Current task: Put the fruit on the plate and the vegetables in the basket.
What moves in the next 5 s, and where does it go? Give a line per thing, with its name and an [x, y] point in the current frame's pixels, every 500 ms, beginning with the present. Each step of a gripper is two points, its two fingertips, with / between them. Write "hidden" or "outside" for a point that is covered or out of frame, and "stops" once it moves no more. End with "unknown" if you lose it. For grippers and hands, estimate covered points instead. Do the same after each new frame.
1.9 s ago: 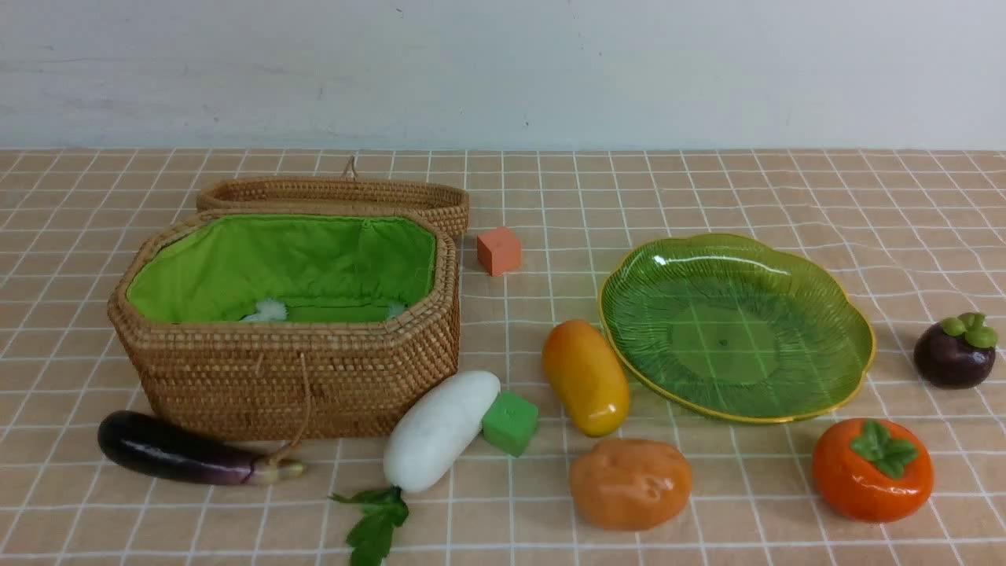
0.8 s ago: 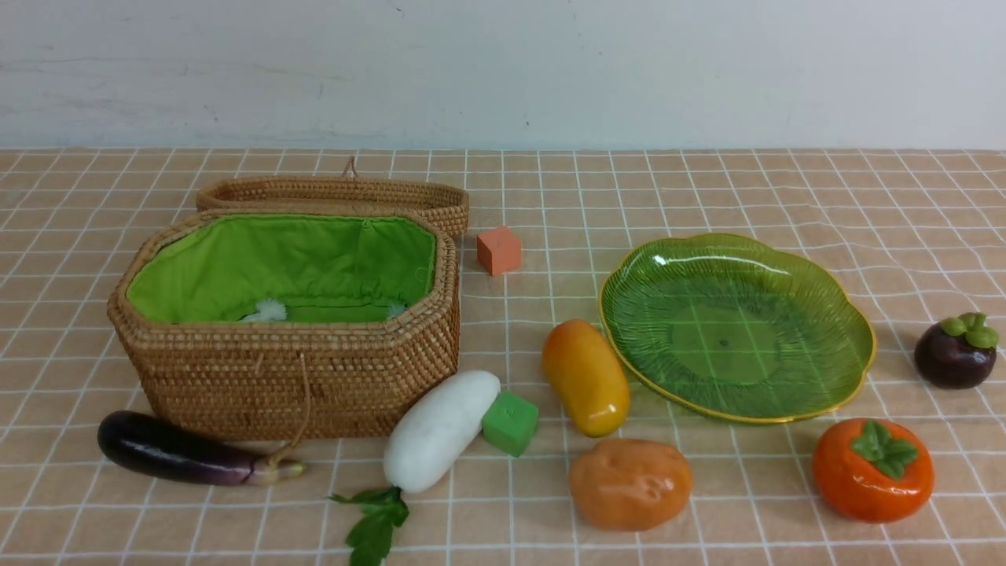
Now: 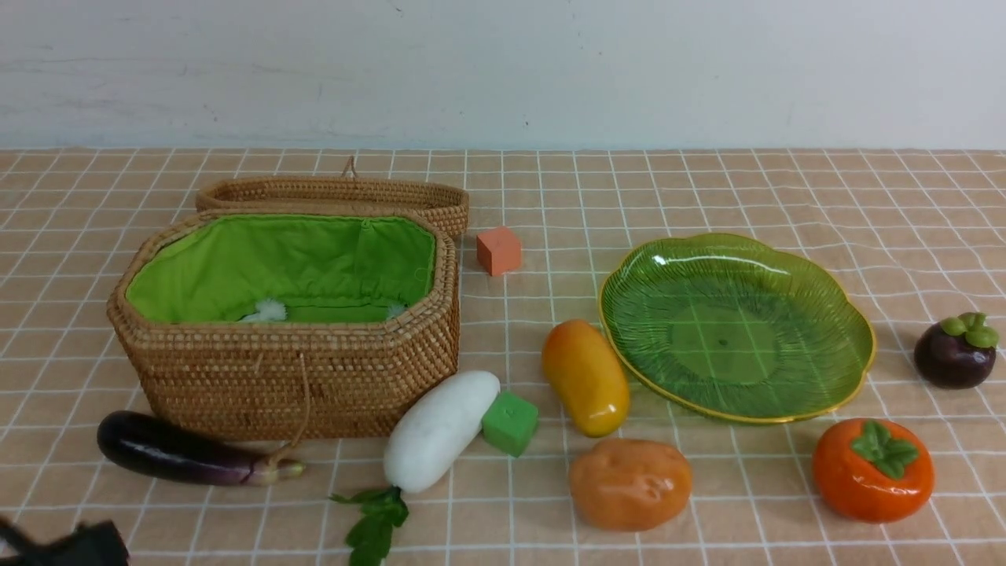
purple eggplant: [189, 451] [189, 451] [189, 451] [189, 451] hidden hidden hidden [176, 464] [151, 502] [134, 531] [130, 528]
robot's left gripper: [113, 552]/[113, 552] [194, 531]/[194, 531] [245, 552]/[245, 552] [190, 516]/[190, 516] [236, 464]/[229, 522] [251, 454]/[240, 511] [252, 448]/[246, 502] [243, 462]/[234, 511] [203, 523]/[197, 554] [216, 487]/[213, 550] [214, 488]/[214, 545]

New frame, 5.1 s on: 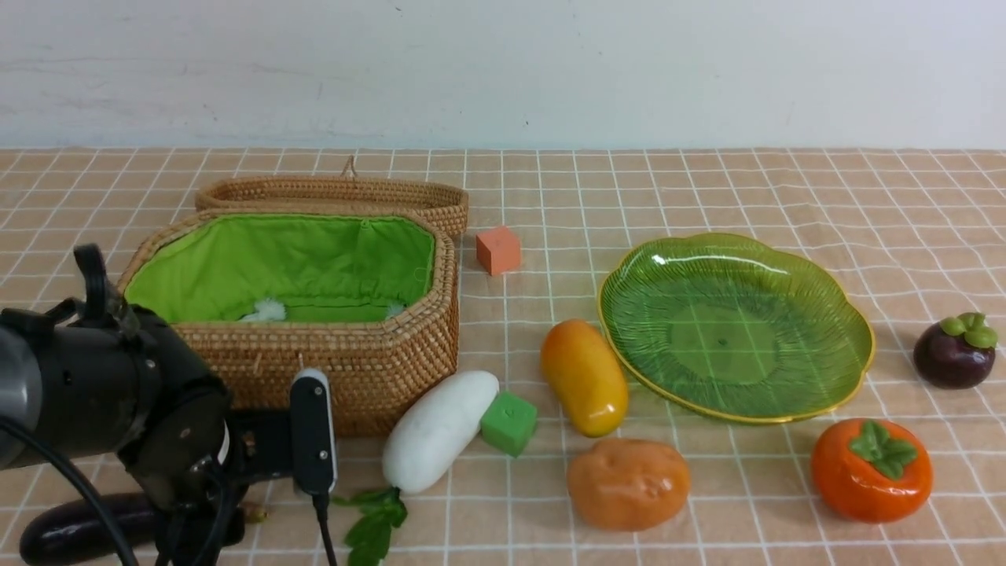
purple eggplant: [129, 527] [94, 535] [138, 217] [305, 302] hidden hidden [321, 314] [321, 314] hidden hidden [321, 314]
white radish with leaves: [429, 445] [429, 445] [429, 445] [429, 445] [429, 445] [429, 445] [429, 445] [436, 448] [415, 405] [374, 332] [282, 269]
robot's left gripper: [212, 488]/[212, 541] [171, 491]/[175, 527] [236, 141]/[255, 180] [324, 150]/[346, 225] [356, 357]/[380, 368] [388, 420]/[429, 447] [379, 427]/[444, 466] [397, 448]/[455, 487] [400, 457]/[449, 488] [362, 372]/[411, 426] [218, 207]/[234, 276]

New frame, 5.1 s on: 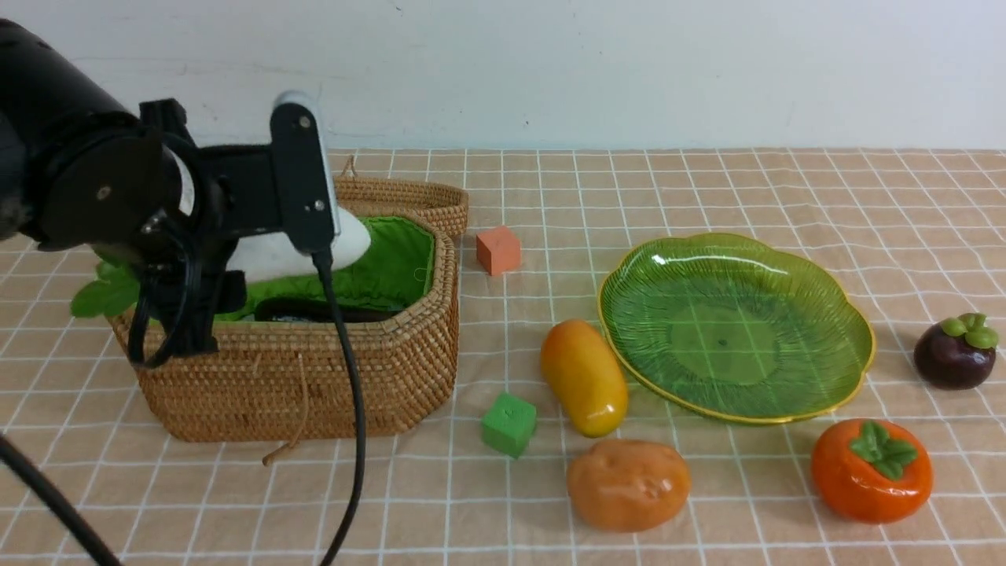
white radish with leaves: [255, 258] hidden hidden hidden hidden hidden hidden [286, 333] [286, 333] [286, 333] hidden
brown potato: [629, 484] [629, 484] [629, 484] [629, 484] [620, 460] [599, 401] [577, 341] [417, 246] [224, 274] [222, 292] [222, 292]
robot's left gripper: [222, 224]/[229, 291] [220, 193]/[247, 270] [395, 324]/[400, 327] [600, 475]/[628, 536] [653, 447]/[657, 528] [656, 449]/[655, 525] [652, 426]/[655, 507] [373, 172]/[405, 247] [238, 201]/[280, 271] [285, 223]/[320, 238] [270, 292]/[270, 292]
robot's right gripper: outside outside outside outside outside outside outside outside outside outside [865, 436]/[890, 430]

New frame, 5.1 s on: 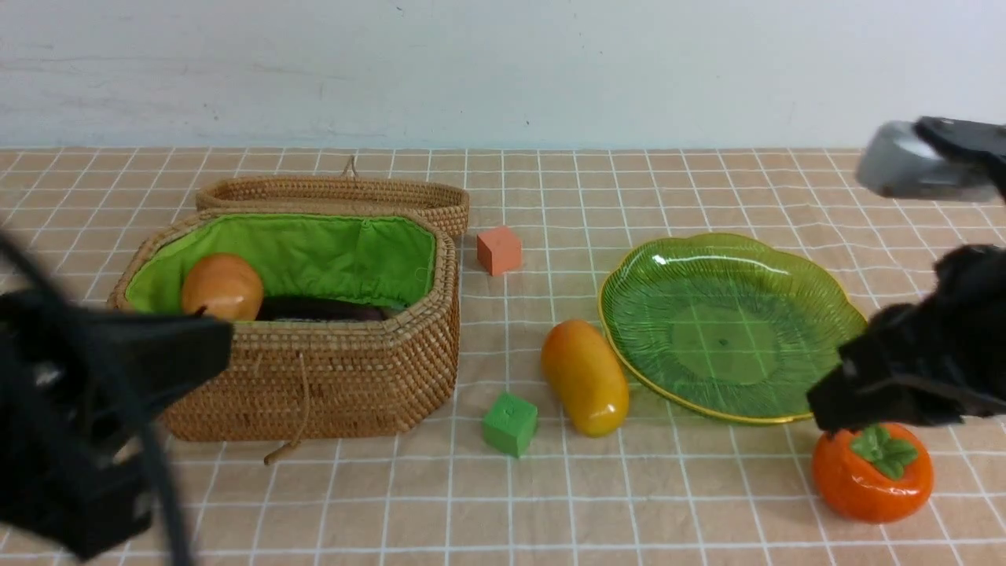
yellow mango: [585, 377] [585, 377] [585, 377] [583, 377] [575, 377] [560, 376] [541, 376] [533, 371] [649, 314] [762, 274] [747, 346]
green cube: [509, 423] [509, 423] [509, 423] [509, 423] [509, 423] [504, 425] [490, 429] stops
robot's left gripper: [209, 350]/[209, 350] [75, 447]/[75, 447] [74, 449]/[74, 449] [75, 454]/[75, 454] [75, 455]/[75, 455] [75, 455]/[75, 455] [75, 456]/[75, 456] [75, 456]/[75, 456] [77, 458]/[77, 458] [113, 472]/[113, 473] [119, 481]/[120, 481]
robot's right gripper: [802, 409]/[826, 405] [578, 378]/[614, 365] [550, 384]/[612, 358] [549, 383]/[609, 356] [537, 392]/[598, 366] [518, 389]/[579, 365] [500, 388]/[565, 367] [492, 393]/[557, 375] [513, 359]/[578, 341] [740, 314]/[813, 314] [711, 334]/[787, 345]

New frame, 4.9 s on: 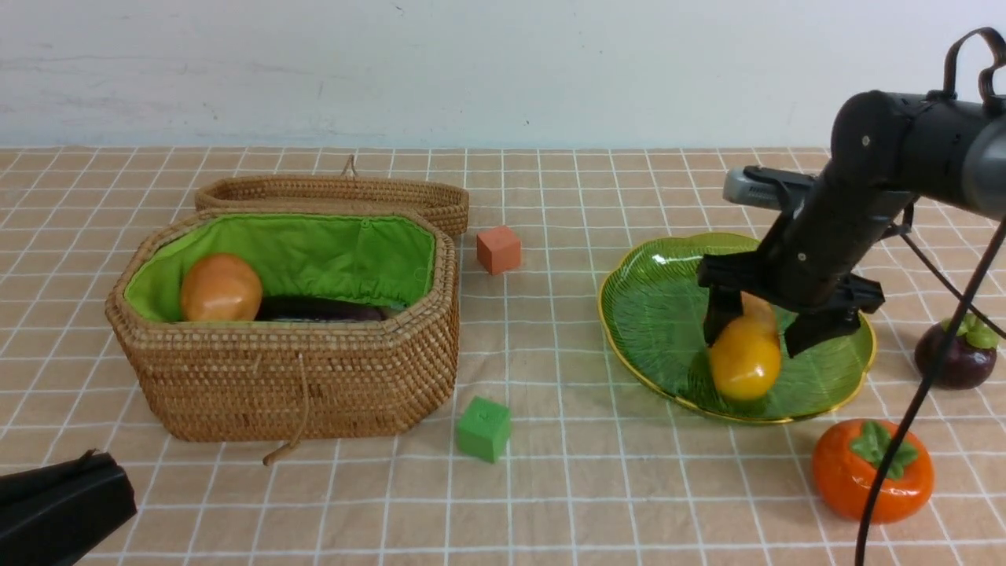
orange persimmon: [872, 470] [872, 470] [872, 469] [868, 466] [854, 466] [835, 474] [840, 453] [858, 343] [807, 312] [763, 279] [742, 256]
robot's left gripper: [119, 481]/[119, 481] [123, 493]/[124, 493] [127, 504]/[127, 504] [128, 509]/[128, 509] [131, 522]/[132, 522] [132, 526]/[132, 526] [133, 529]/[133, 530] [104, 441]/[104, 442] stops
robot's right gripper: [708, 335]/[783, 346] [879, 342]/[935, 341] [914, 453]/[979, 489] [868, 445]/[939, 485] [837, 464]/[898, 499] [800, 484]/[861, 502] [813, 492]/[865, 502] [834, 318]/[887, 341] [812, 304]/[880, 329] [956, 297]/outside [912, 360]/[987, 374]

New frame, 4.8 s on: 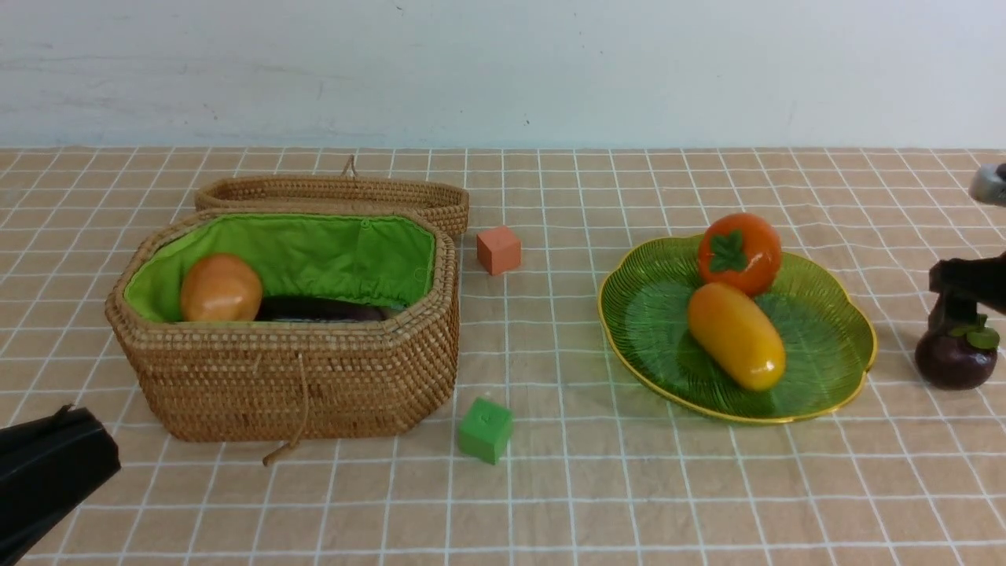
yellow mango: [736, 335] [736, 335] [734, 335] [728, 335] [720, 334] [712, 333] stops
dark purple mangosteen: [956, 352] [953, 344] [965, 322] [932, 311] [864, 312] [796, 314] [783, 314] stops
robot's left gripper: [102, 436]/[102, 437] [102, 437]/[103, 438] [106, 445]/[106, 446] [105, 443]/[106, 444] [104, 442]/[105, 443] [44, 553]/[45, 555] outside outside outside outside outside
robot's right gripper: [929, 335]/outside [911, 355]/[983, 368] [918, 353]/[988, 366] [805, 306]/[871, 316] [809, 316]/[887, 323] outside outside outside outside stops

